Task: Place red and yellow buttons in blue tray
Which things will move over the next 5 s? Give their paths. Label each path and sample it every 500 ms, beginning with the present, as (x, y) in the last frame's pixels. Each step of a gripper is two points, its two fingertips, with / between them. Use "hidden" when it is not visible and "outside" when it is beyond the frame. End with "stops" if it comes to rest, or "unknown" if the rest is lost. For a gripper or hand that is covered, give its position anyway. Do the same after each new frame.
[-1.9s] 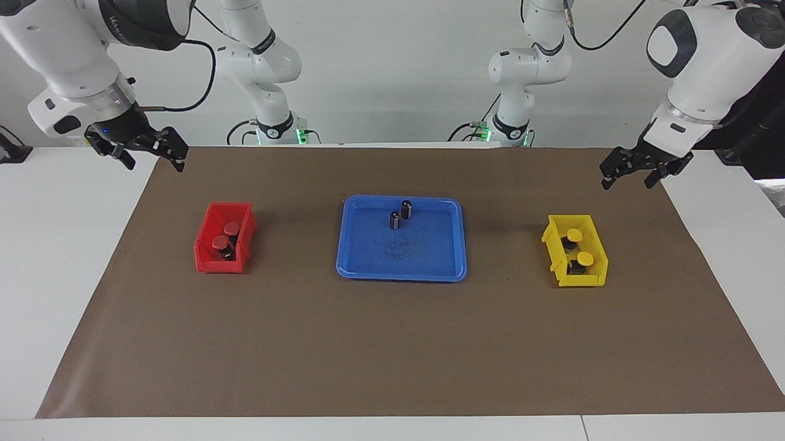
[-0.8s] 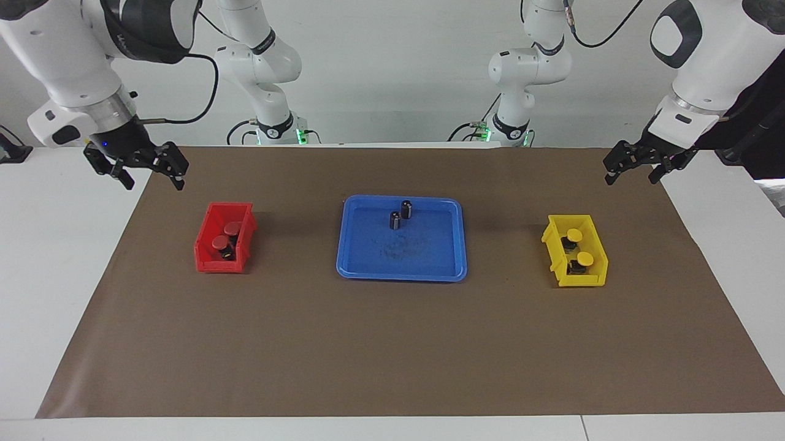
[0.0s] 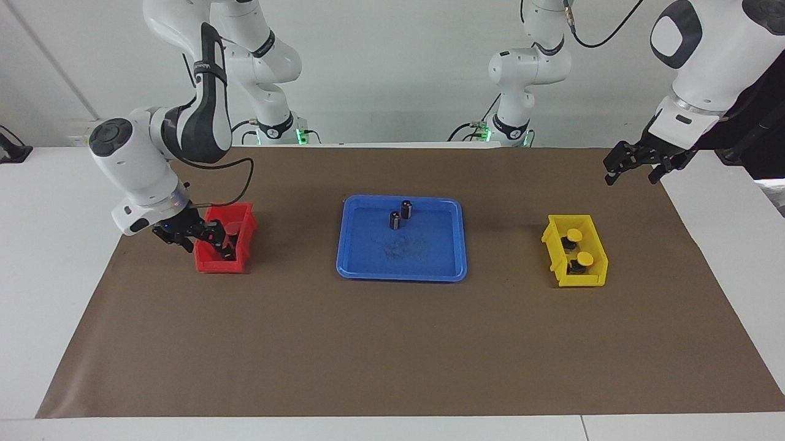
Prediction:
red push button: (223, 247) (223, 247) (223, 247) (223, 247) (223, 247) (220, 247) (202, 243) (310, 237) (379, 246) (384, 253) (384, 254)
robot's left gripper: (612, 182)/(652, 180) (613, 183)/(652, 180) (605, 193)/(643, 190) (581, 214)/(618, 212) (575, 245)/(609, 243) (577, 246)/(611, 244) (581, 248)/(615, 246) (583, 258)/(615, 256) (585, 272)/(610, 269) (576, 271)/(602, 269) (575, 269)/(600, 266)
robot's right gripper: (192, 250)/(219, 250) (206, 250)/(229, 250) (208, 251)/(231, 250) (209, 250)/(231, 248) (210, 249)/(230, 248) (214, 248)/(229, 247) (190, 240)/(207, 238) (292, 236)/(310, 236) (378, 245)/(394, 247) (377, 251)/(392, 253) (352, 255)/(380, 258)

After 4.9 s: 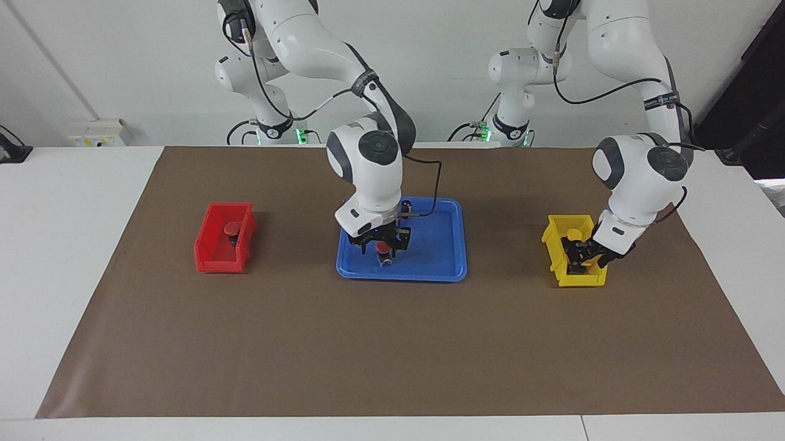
yellow push button: (581, 262) (582, 261) (586, 244) (482, 235) (439, 236) (426, 243) (426, 247) (425, 250) stops
robot's left gripper: (575, 269)/(600, 267) (580, 267)/(593, 266) (588, 245)/(603, 243) (477, 238)/(492, 235) (431, 239)/(446, 238) (420, 247)/(434, 245) (422, 254)/(436, 252) (419, 253)/(432, 252) (414, 250)/(431, 248) (434, 244)/(461, 239) (530, 250)/(567, 244)
robot's right gripper: (366, 252)/(393, 255) (257, 237)/(290, 235) (210, 227)/(239, 214) (221, 239)/(244, 220) (212, 238)/(230, 218) (219, 240)/(233, 219) (221, 239)/(234, 218) (224, 238)/(236, 218) (226, 236)/(236, 220) (228, 234)/(235, 223) (217, 228)/(225, 216)

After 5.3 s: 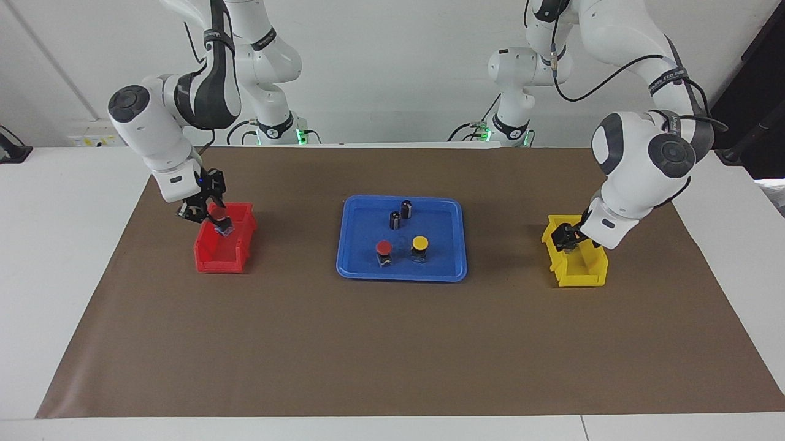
red push button: (221, 221) (252, 207) (316, 219) (341, 230) (353, 236) (356, 243) (358, 249) stops
yellow push button: (572, 239) (572, 239) (572, 239) (572, 239) (575, 236) (554, 231) (471, 229) (444, 236) (445, 248) (445, 254) (445, 255)
robot's left gripper: (562, 248)/(595, 245) (571, 239)/(597, 238) (565, 235)/(590, 234) (566, 240)/(589, 239) (569, 239)/(583, 239) (567, 226)/(583, 225) (456, 226)/(471, 224) (439, 233)/(453, 230) (438, 251)/(452, 248) (439, 253)/(455, 250) (454, 232)/(481, 225)
robot's right gripper: (212, 221)/(221, 209) (237, 205)/(251, 195) (305, 215)/(321, 208) (338, 227)/(354, 224) (346, 232)/(362, 230) (350, 238)/(365, 236) (351, 244)/(366, 243) (349, 247)/(368, 245) (346, 245)/(368, 243) (302, 231)/(335, 230) (222, 204)/(263, 208)

